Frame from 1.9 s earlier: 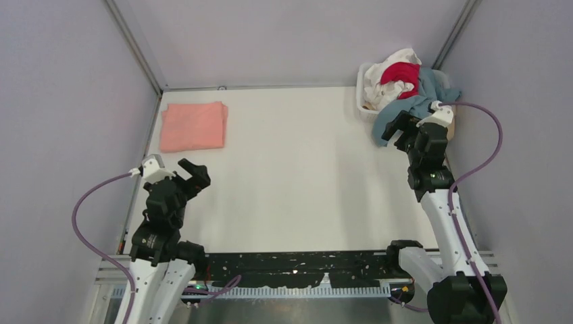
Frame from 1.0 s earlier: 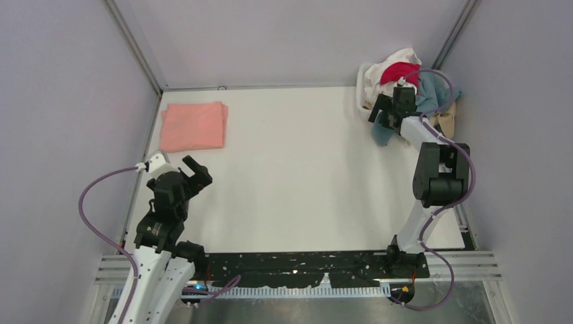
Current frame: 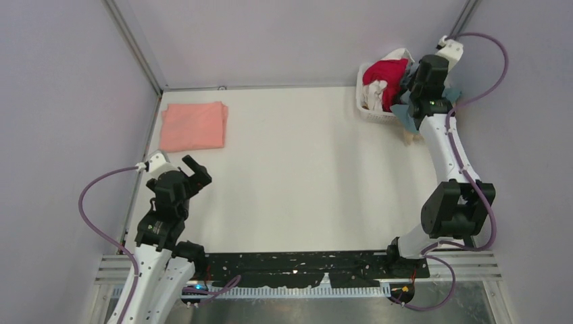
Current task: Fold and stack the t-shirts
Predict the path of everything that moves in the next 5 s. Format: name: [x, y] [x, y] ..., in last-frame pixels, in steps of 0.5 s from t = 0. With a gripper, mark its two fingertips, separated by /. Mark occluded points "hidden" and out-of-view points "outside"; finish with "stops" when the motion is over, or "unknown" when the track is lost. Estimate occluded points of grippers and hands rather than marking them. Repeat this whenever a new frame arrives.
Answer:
blue t-shirt: [421, 100] [440, 94] [416, 82] [334, 99] [301, 152] [306, 169] [308, 169] [311, 168] [310, 163] [293, 132] [293, 139]
red t-shirt: [388, 81] [390, 87] hidden [392, 95] [400, 95] stops
robot's left gripper: [179, 182]/[203, 167] [178, 183]/[202, 167] [181, 183]/[204, 168] [182, 183]/[205, 168] [185, 190]/[208, 174] [215, 199]/[238, 187] [236, 201]/[258, 195] [249, 190]/[250, 190] [241, 176]/[242, 175] [187, 123]/[187, 123] [142, 95]/[143, 95]
robot's right gripper: [422, 77]/[424, 78] outside outside outside [372, 113]/[376, 113] [383, 144]/[409, 155] [373, 151]/[396, 161] [371, 148]/[394, 158] [384, 146]/[385, 147] [412, 99]/[413, 100] [439, 66]/[441, 66]

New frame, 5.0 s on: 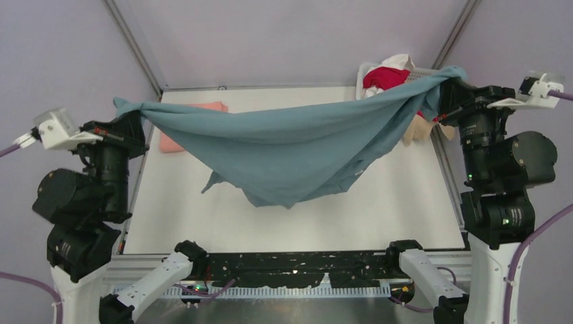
blue t-shirt: [294, 143] [291, 100] [289, 127] [288, 167] [288, 167] [292, 169] [305, 183] [310, 188] [310, 188] [310, 187] [306, 165]
robot's left gripper: [136, 106]/[137, 106] [171, 63]/[172, 62] [185, 138]/[186, 138] [190, 148]/[215, 138] [195, 159]/[219, 147] [199, 157]/[223, 145] [212, 147]/[235, 136] [238, 124]/[260, 115] [256, 131]/[258, 130] [253, 138]/[254, 138] [208, 103]/[208, 103]
robot's right gripper: [445, 72]/[447, 73] [402, 55]/[403, 55] [379, 155]/[388, 157] [376, 151]/[401, 159] [308, 136]/[330, 133] [295, 169]/[316, 168] [334, 208]/[359, 209] [306, 132]/[329, 132] [293, 130]/[314, 131] [302, 144]/[303, 144] [341, 82]/[342, 82]

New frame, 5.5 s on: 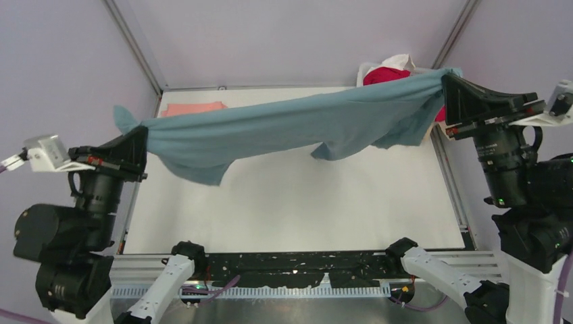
blue t-shirt: [297, 124] [289, 160] [304, 172] [306, 189] [306, 191] [306, 191] [306, 188] [304, 182] [302, 178] stops
robot's left gripper: [142, 122]/[143, 122] [124, 123]/[124, 123] [202, 92]/[206, 90] [206, 126]/[231, 121] [213, 169]/[238, 161] [230, 172]/[252, 163] [234, 159]/[255, 148] [237, 146]/[257, 135] [240, 139]/[259, 128] [213, 175]/[235, 161] [197, 223]/[214, 207]
robot's right gripper: [444, 70]/[446, 70] [470, 69]/[472, 69] [364, 54]/[367, 54] [341, 101]/[366, 102] [338, 147]/[362, 150] [334, 162]/[356, 167] [328, 162]/[350, 168] [326, 157]/[347, 164] [326, 152]/[346, 159] [338, 161]/[361, 165] [342, 172]/[366, 176]

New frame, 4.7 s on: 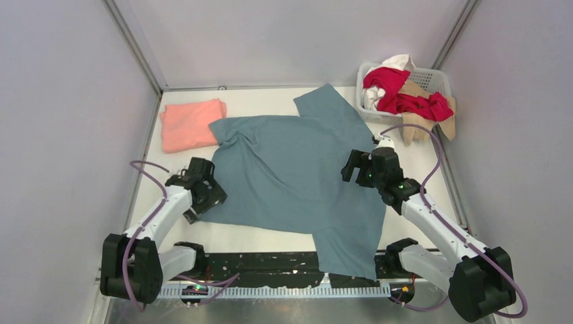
blue t-shirt: [302, 177] [302, 177] [302, 177] [302, 177] [302, 177] [302, 177] [301, 177] [300, 177] [298, 178] [296, 175] [296, 162]
robot's left gripper: [198, 217]/[220, 201] [201, 217]/[210, 208] [199, 218]/[206, 210] [194, 223]/[201, 213] [199, 215]/[199, 215] [196, 214]/[197, 213] [198, 215]/[199, 215] [197, 215]/[198, 214] [192, 221]/[192, 221] [195, 216]/[195, 216] [198, 191]/[198, 190]
robot's right gripper: [342, 171]/[366, 175] [343, 173]/[366, 177] [342, 177]/[366, 181] [342, 179]/[365, 181] [338, 184]/[362, 184] [323, 245]/[338, 231] [335, 275]/[346, 264] [341, 262]/[341, 262] [336, 263]/[337, 262] [337, 225]/[338, 224] [338, 178]/[339, 178]

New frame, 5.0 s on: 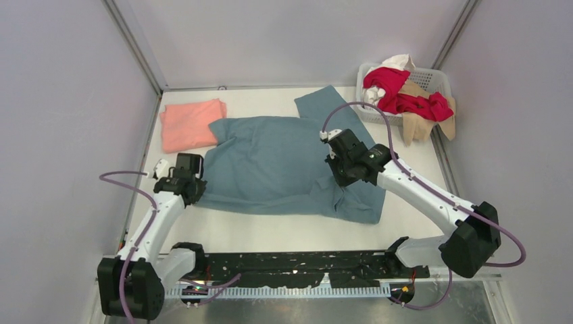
blue t-shirt: [296, 162] [295, 158] [295, 157] [295, 157] [295, 157] [295, 157] [295, 157] [295, 157] [296, 160] [302, 172] [307, 184]
robot's left gripper: [198, 192]/[198, 191] [200, 179]/[200, 178] [192, 182]/[206, 161] [199, 177]/[217, 158] [215, 192]/[235, 177] [213, 195]/[233, 180] [212, 194]/[232, 180] [217, 183]/[238, 169] [226, 190]/[247, 177] [232, 209]/[253, 197] [231, 225]/[251, 211]
robot's right gripper: [338, 181]/[339, 181] [340, 161]/[341, 161] [336, 140]/[342, 135] [332, 147]/[355, 137] [324, 177]/[343, 172] [336, 167]/[337, 167] [345, 138]/[359, 128] [332, 149]/[357, 143] [324, 186]/[347, 184] [337, 208]/[361, 207] [339, 220]/[363, 219]

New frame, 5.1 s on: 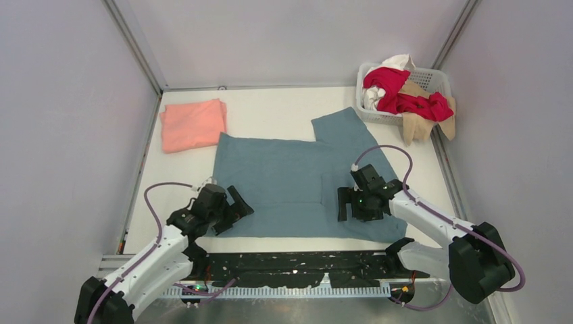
robot's left gripper: [232, 226]/[252, 212] [230, 233]/[250, 218] [211, 196]/[235, 182] [201, 160]/[219, 144] [202, 147]/[215, 135] [199, 157]/[216, 145] [202, 152]/[220, 143] [206, 151]/[224, 143] [206, 153]/[223, 145] [209, 154]/[226, 145] [218, 146]/[235, 137]
robot's right gripper: [339, 220]/[363, 219] [342, 221]/[366, 222] [342, 167]/[368, 169] [332, 112]/[355, 117] [338, 113]/[360, 119] [337, 119]/[359, 124] [310, 143]/[331, 143] [298, 152]/[318, 149] [292, 164]/[312, 161] [299, 162]/[319, 161] [300, 161]/[320, 161]

